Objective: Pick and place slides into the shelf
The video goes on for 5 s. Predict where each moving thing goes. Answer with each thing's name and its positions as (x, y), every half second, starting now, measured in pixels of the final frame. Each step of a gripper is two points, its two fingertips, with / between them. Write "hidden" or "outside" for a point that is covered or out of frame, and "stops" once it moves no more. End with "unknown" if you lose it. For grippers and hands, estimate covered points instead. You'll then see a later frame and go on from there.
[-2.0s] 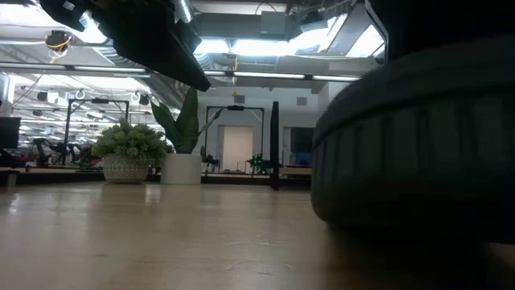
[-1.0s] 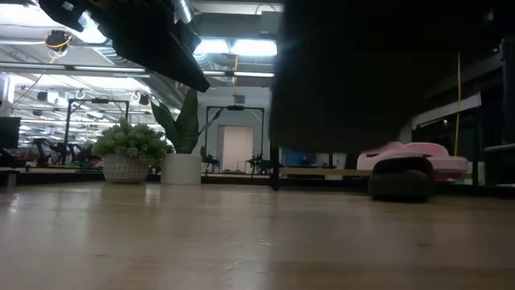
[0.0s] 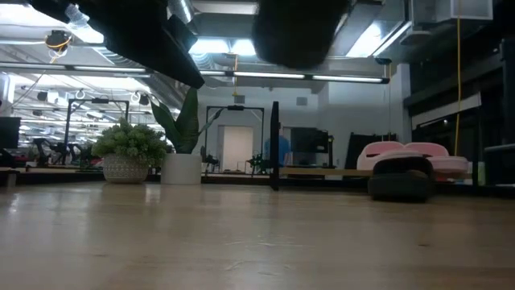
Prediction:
black slide sandal: (304, 20) (340, 46) (340, 66) (340, 87) (339, 106) (338, 121) (343, 141) (346, 153) (347, 154) stops
robot's left gripper: (200, 84)/(200, 84) (196, 77)/(196, 77) (200, 78)/(200, 78) (204, 78)/(204, 78) (202, 81)/(202, 81) (215, 91)/(215, 91) (218, 94)/(218, 94) stops
robot's right gripper: outside (327, 33)/(327, 33) (361, 46)/(361, 46) (344, 70)/(344, 70) (326, 95)/(326, 95) (334, 106)/(334, 106) (332, 125)/(332, 125) (334, 140)/(334, 139) (336, 141)/(336, 140) (339, 142)/(338, 141) (340, 145)/(338, 139)

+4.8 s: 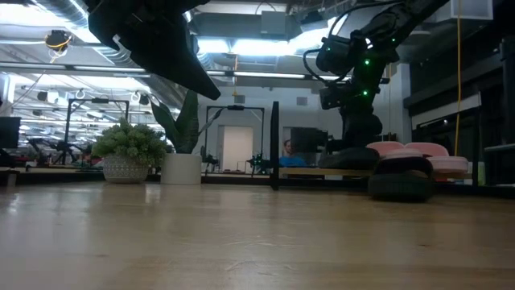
robot's left gripper: (216, 96)/(216, 96) (216, 96)/(216, 96) (216, 96)/(216, 96) (210, 107)/(210, 107) (239, 69)/(239, 69) (252, 62)/(252, 62) (252, 62)/(252, 62) (247, 70)/(247, 70) (243, 76)/(243, 76) (241, 79)/(241, 79) (239, 82)/(239, 82)
robot's right gripper: (340, 144)/(339, 140) (332, 138)/(331, 132) (332, 120)/(333, 115) (316, 79)/(317, 78) (373, 58)/(367, 62) (393, 93)/(386, 97) (377, 71)/(370, 75) (391, 95)/(388, 94) (393, 130)/(390, 124) (400, 152)/(397, 144) (389, 154)/(388, 146)

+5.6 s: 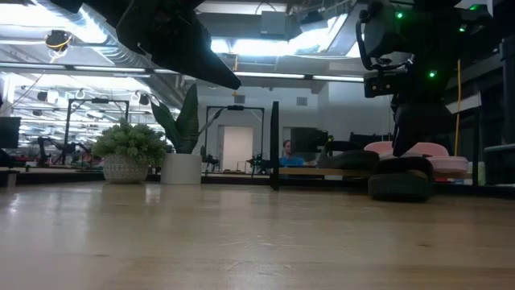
black slide sandal: (402, 180) (402, 180) (402, 180) (402, 180) (402, 180) (398, 178) (390, 135) (377, 88) (344, 66) (320, 75) (311, 96)
robot's right gripper: (388, 156)/(388, 149) (389, 162)/(388, 154) (388, 170)/(388, 161) (388, 167)/(388, 164) (387, 168)/(387, 167) (379, 161)/(379, 161) (371, 133)/(371, 132) (354, 91)/(353, 91) (325, 61)/(325, 61) (308, 69)/(308, 68) (302, 85)/(302, 84)

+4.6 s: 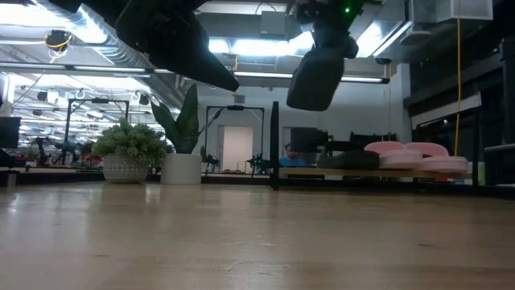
black slide sandal: (315, 78) (310, 101) (307, 124) (306, 136) (305, 140) (305, 146) (304, 151) (304, 152) stops
robot's right gripper: (306, 71)/(306, 71) (303, 90)/(303, 90) (301, 112)/(301, 112) (297, 121)/(297, 121) (298, 126)/(298, 126) (296, 138)/(296, 138) (295, 138)/(295, 138) (295, 138)/(295, 138) (296, 138)/(296, 137) (295, 140)/(295, 137) (295, 143)/(296, 136)

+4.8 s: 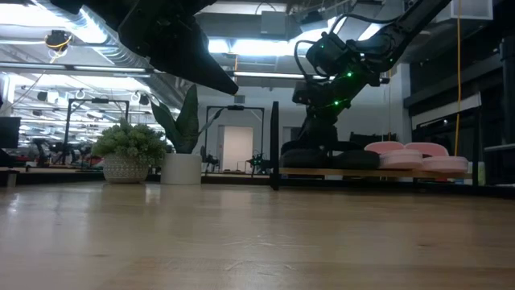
robot's left gripper: (234, 91)/(234, 91) (234, 91)/(234, 91) (237, 89)/(237, 89) (223, 39)/(223, 39) (182, 34)/(182, 34) (145, 28)/(145, 28) (138, 56)/(138, 56) (138, 61)/(138, 61) stops
robot's right gripper: (294, 142)/(295, 135) (291, 142)/(291, 136) (287, 122)/(287, 122) (302, 57)/(302, 57) (334, 44)/(334, 44) (374, 13)/(373, 14) (395, 45)/(394, 45) (405, 55)/(404, 55) (396, 70)/(395, 70) (390, 101)/(389, 101) (389, 101)/(388, 101)

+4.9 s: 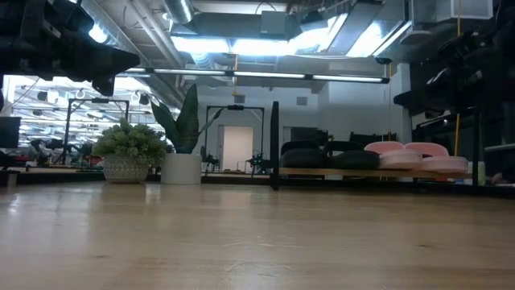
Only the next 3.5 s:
robot's right gripper: (389, 101)/(388, 101) (392, 93)/(391, 93) (414, 68)/(412, 69) (423, 62)/(421, 63) stops

